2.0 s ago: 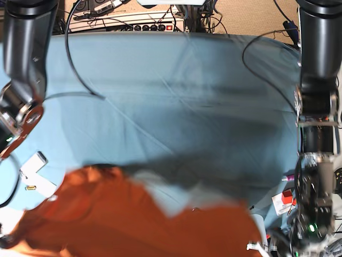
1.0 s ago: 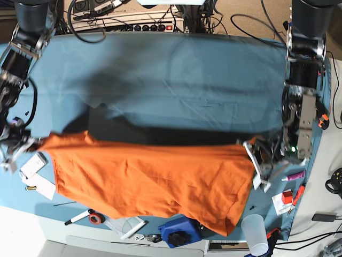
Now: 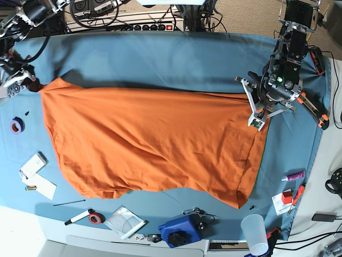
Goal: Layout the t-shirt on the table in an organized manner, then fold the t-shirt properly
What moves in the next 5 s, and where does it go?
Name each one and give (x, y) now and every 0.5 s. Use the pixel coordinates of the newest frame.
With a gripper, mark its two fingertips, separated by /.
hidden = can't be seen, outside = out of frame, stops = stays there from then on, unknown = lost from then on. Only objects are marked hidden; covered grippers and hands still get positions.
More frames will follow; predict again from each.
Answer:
orange t-shirt: (154, 140) (154, 130) (158, 119) (160, 116) stops
robot's left gripper: (256, 105)/(255, 105) (255, 85)/(254, 85) (265, 76)/(264, 75) (276, 75)/(267, 70) (271, 91)/(257, 84) (269, 99)/(256, 93) (258, 93)/(256, 92) (268, 84)/(267, 84) (280, 83)/(277, 82) (297, 90)/(294, 89) outside
robot's right gripper: (41, 87)/(41, 87) (37, 88)/(37, 88) (46, 69)/(46, 69) (49, 64)/(48, 63) (48, 63)/(48, 62) (48, 62)/(48, 62) (48, 62)/(48, 62) (48, 62)/(47, 62) (50, 64)/(45, 63) (46, 92)/(41, 92) (29, 65)/(23, 64)

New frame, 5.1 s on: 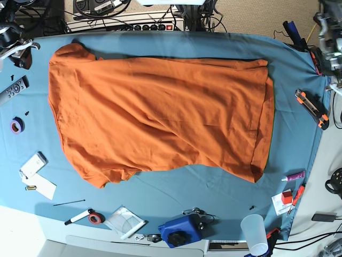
robot's left gripper: outside outside outside outside (288, 88)/(281, 86) (260, 81)/(247, 72) (268, 81)/(256, 70) (261, 74)/(257, 70) (269, 72)/(268, 71) (291, 67)/(290, 66) (284, 90)/(282, 90)
robot's right gripper: (32, 63)/(27, 62) (49, 58)/(45, 57) (75, 48)/(66, 46) (78, 50)/(77, 50) (80, 53)/(79, 53) (80, 53)/(79, 52) (76, 54)/(75, 54) (76, 54)/(75, 54) (78, 65)/(77, 65) (49, 60)/(48, 60) (58, 73)/(57, 73)

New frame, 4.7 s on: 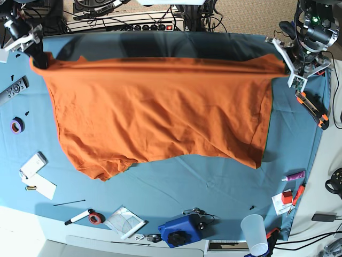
orange t-shirt: (157, 110) (157, 116) (157, 118) (156, 120) (156, 122) (156, 122) (156, 122) (156, 122) (156, 122) (156, 122) (154, 119)
robot's left gripper: (290, 77)/(288, 76) (281, 99)/(280, 98) (263, 119)/(262, 118) (262, 128)/(261, 127) (275, 129)/(262, 127) (327, 103)/(314, 103) (329, 100)/(316, 99) (321, 98)/(309, 99) (269, 101)/(257, 99) (264, 93)/(254, 93) (259, 90)/(258, 90)
robot's right gripper: (48, 65)/(48, 65) (62, 81)/(62, 81) (67, 101)/(66, 101) (61, 113)/(60, 113) (63, 120)/(56, 119) (33, 84)/(24, 81) (43, 86)/(36, 82) (64, 93)/(57, 89) (64, 93)/(57, 89) (58, 90)/(53, 87) (43, 95)/(42, 95)

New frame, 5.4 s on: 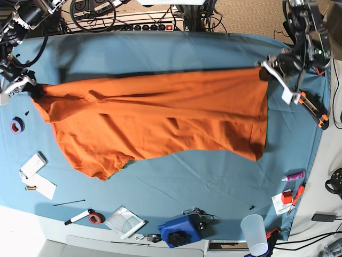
orange t-shirt: (153, 117) (149, 96) (149, 95) (149, 95) (149, 95) (149, 95) (149, 95) (151, 93) stops
robot's left gripper: (264, 81)/(263, 81) (264, 62)/(263, 62) (267, 59)/(258, 57) (299, 85)/(287, 83) (302, 90)/(291, 88) (302, 90)/(290, 89) (302, 92)/(291, 90) (302, 93)/(291, 91) (303, 94)/(291, 92) (303, 94)/(291, 92) (302, 97)/(291, 96)
robot's right gripper: (42, 92)/(42, 92) (37, 68)/(37, 68) (33, 77)/(31, 76) (14, 103)/(11, 102) (49, 164)/(43, 164) (87, 150)/(81, 151) (78, 161)/(78, 161) (62, 151)/(62, 151) (61, 123)/(59, 123) (55, 146)/(50, 146) (61, 142)/(54, 142)

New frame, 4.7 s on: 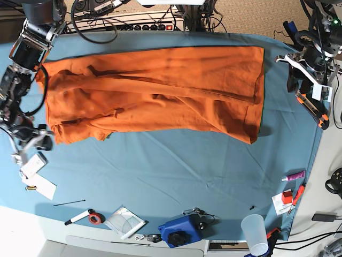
robot's left gripper: (303, 95)/(291, 93) (302, 98)/(291, 96) (302, 98)/(291, 96) (302, 98)/(291, 96) (302, 98)/(291, 96) (302, 99)/(290, 98) (275, 127)/(267, 122) (261, 154)/(250, 150) (255, 148)/(244, 143) (243, 150)/(234, 143) (253, 147)/(252, 146)
robot's right gripper: (53, 144)/(47, 143) (71, 140)/(64, 140) (66, 143)/(59, 143) (67, 138)/(62, 138) (72, 137)/(71, 137) (68, 133)/(67, 133) (61, 126)/(61, 126) (58, 124)/(58, 124) stops

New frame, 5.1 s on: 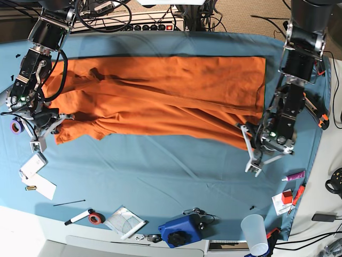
orange t-shirt: (154, 97) (155, 93) (156, 89) stops
robot's left gripper: (257, 148)/(256, 147) (270, 135)/(269, 134) (277, 109)/(276, 109) (268, 91)/(257, 88) (268, 117)/(254, 111) (268, 121)/(256, 118) (260, 112)/(259, 112) (258, 120)/(258, 120) (274, 105)/(273, 105) (277, 119)/(269, 116) (263, 114)/(256, 112)
robot's right gripper: (61, 126)/(60, 126) (53, 128)/(52, 128) (41, 98)/(41, 98) (43, 84)/(43, 84) (43, 83)/(43, 83) (44, 83)/(43, 83) (44, 83)/(43, 83) (43, 84)/(43, 84) (41, 89)/(41, 89) stops

